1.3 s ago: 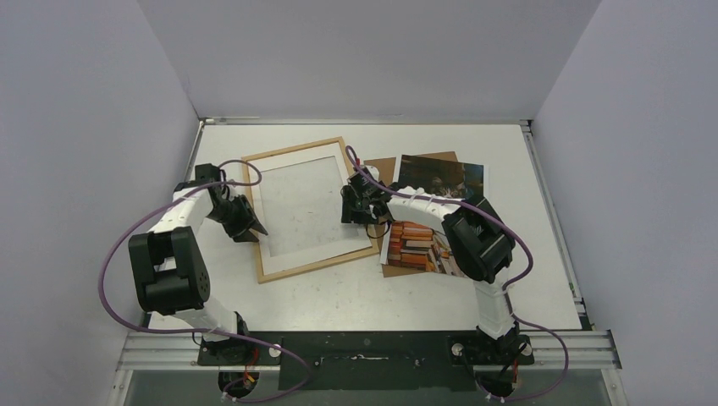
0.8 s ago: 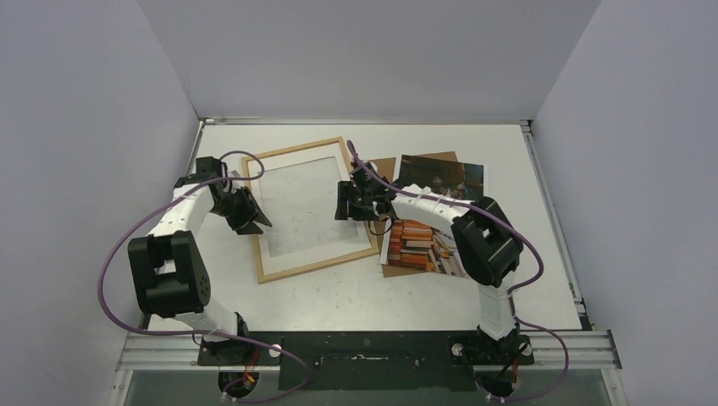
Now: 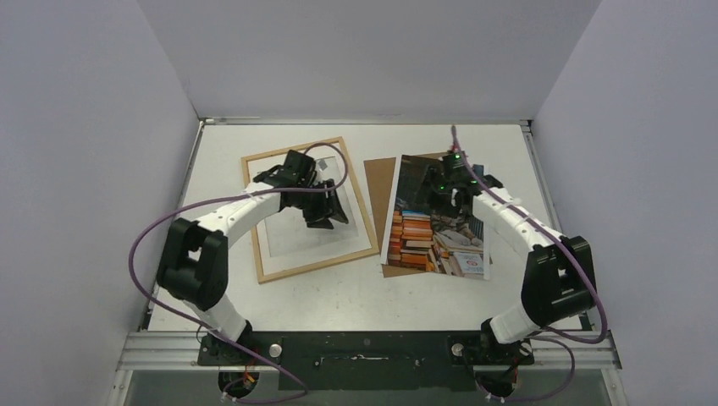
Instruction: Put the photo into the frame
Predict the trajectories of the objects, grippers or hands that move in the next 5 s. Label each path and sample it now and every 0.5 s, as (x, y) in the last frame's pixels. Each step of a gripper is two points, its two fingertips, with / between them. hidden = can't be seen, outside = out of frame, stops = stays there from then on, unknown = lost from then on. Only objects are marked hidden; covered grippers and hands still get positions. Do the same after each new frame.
cat and books photo: (439, 215) (440, 215) (442, 215) (443, 214) (443, 214) (443, 214) (444, 214) (441, 206) (433, 205) (423, 198) (416, 191)
robot's left gripper: (334, 226)/(348, 221) (375, 250)/(393, 247) (377, 263)/(395, 259) (386, 258)/(397, 254) (387, 257)/(391, 255) (391, 255)/(397, 253) (396, 249)/(397, 249) (395, 230)/(397, 230) (385, 223)/(387, 224) stops
robot's right gripper: (413, 203)/(434, 211) (444, 228)/(472, 236) (450, 243)/(476, 251) (454, 246)/(476, 254) (454, 246)/(475, 254) (454, 246)/(474, 254) (453, 246)/(476, 255) (445, 183)/(473, 199) (416, 165)/(448, 184) (399, 165)/(432, 181) (392, 158)/(423, 174)

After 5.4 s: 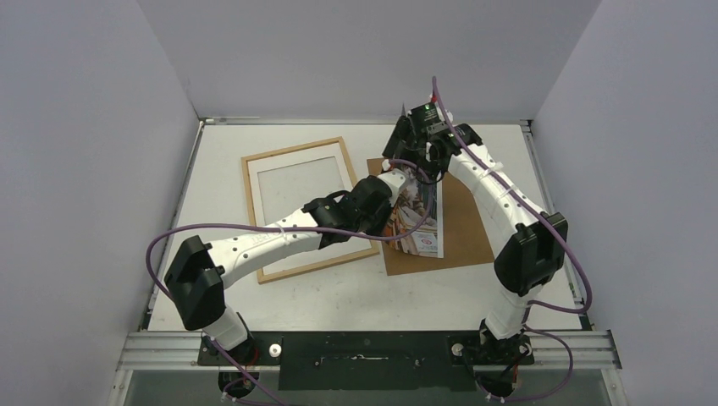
cat and books photo: (416, 191) (413, 194) (417, 186) (415, 160) (363, 164) (314, 190) (309, 200) (308, 202) (303, 196) (299, 185) (300, 193)
robot's left gripper: (384, 222)/(386, 223) (382, 225)/(384, 226) (377, 218)/(394, 229) (351, 188)/(381, 205) (246, 173)/(278, 163) (228, 202)/(246, 189) (234, 216)/(248, 205) (237, 211)/(248, 201) (243, 209)/(254, 198) stops
robot's right gripper: (386, 157)/(416, 172) (390, 169)/(413, 176) (403, 166)/(406, 167) (413, 141)/(415, 142) (351, 146)/(353, 146) (316, 155)/(318, 156) (337, 184)/(338, 185) (333, 182)/(335, 183) (329, 179)/(330, 180) (310, 156)/(311, 157) (312, 171)/(313, 172)

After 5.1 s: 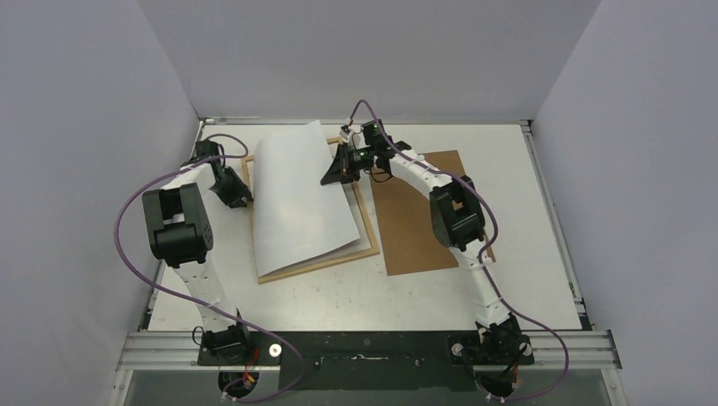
robot's left gripper: (246, 204)/(251, 200) (238, 204)/(253, 191) (231, 202)/(249, 187) (230, 204)/(250, 187) (232, 198)/(252, 181) (290, 179)/(312, 167) (369, 204)/(392, 197) (374, 224)/(398, 214) (375, 227)/(400, 216) (381, 229)/(403, 218) (394, 227)/(413, 219)
robot's right gripper: (321, 183)/(322, 184) (332, 191)/(333, 192) (330, 190)/(331, 191) (326, 193)/(338, 195) (353, 178)/(373, 183) (445, 173)/(470, 185) (475, 207)/(500, 226) (478, 211)/(502, 231) (471, 216)/(494, 236) (467, 215)/(487, 236) (455, 222)/(473, 245)

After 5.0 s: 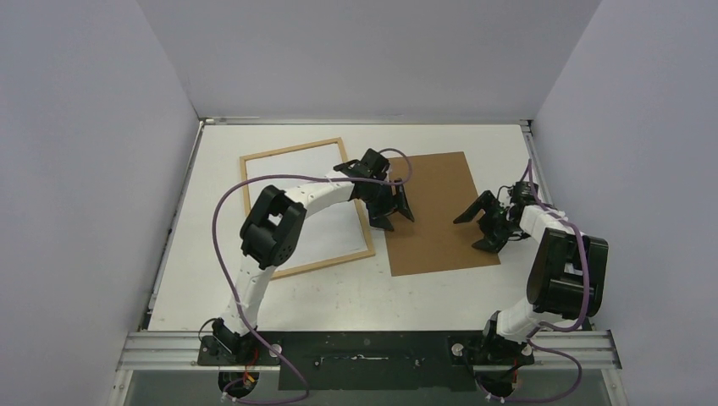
robot's left gripper: (394, 228)/(413, 219) (380, 236)/(404, 226) (376, 249)/(405, 239) (377, 253)/(404, 245) (374, 251)/(399, 246) (380, 246)/(405, 242) (365, 247)/(395, 245) (366, 246)/(390, 246) (367, 240)/(392, 242) (371, 245)/(393, 245) (371, 245)/(392, 245)
robot's right gripper: (456, 221)/(474, 244) (474, 215)/(496, 237) (474, 228)/(499, 247) (464, 238)/(487, 259) (461, 241)/(483, 263) (453, 240)/(471, 265) (466, 255)/(493, 276) (460, 263)/(485, 278) (462, 264)/(484, 277) (456, 262)/(478, 277) (455, 262)/(478, 278)

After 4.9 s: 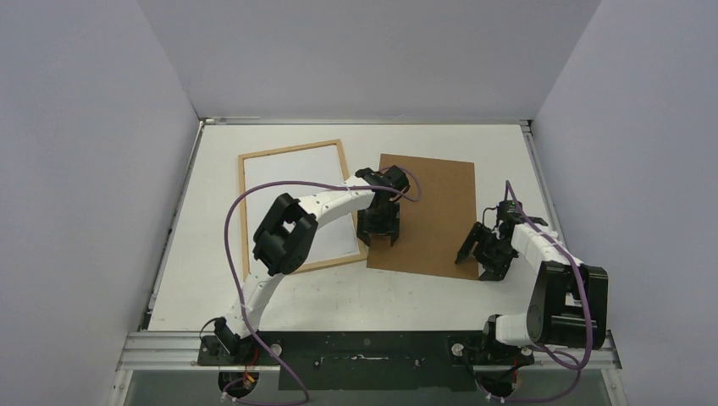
cat and books photo: (298, 207) (292, 206) (289, 206) (288, 206) (286, 207) stops
wooden picture frame: (298, 207) (292, 206) (289, 206) (288, 206) (286, 207) stops
brown backing board: (425, 215) (419, 215) (416, 215) (416, 215) (413, 215) (408, 214) stops
robot's left gripper: (371, 245)/(392, 245) (386, 250)/(406, 249) (370, 246)/(396, 247) (354, 249)/(383, 252) (351, 256)/(378, 257) (352, 256)/(376, 256) (353, 244)/(380, 242) (345, 263)/(373, 261) (349, 267)/(373, 264) (351, 267)/(372, 265) (344, 260)/(369, 261)
robot's right gripper: (456, 262)/(478, 277) (448, 261)/(468, 279) (448, 267)/(472, 283) (447, 268)/(470, 283) (438, 263)/(458, 280) (434, 260)/(453, 278) (444, 253)/(467, 270) (449, 258)/(473, 273) (446, 259)/(464, 272) stops

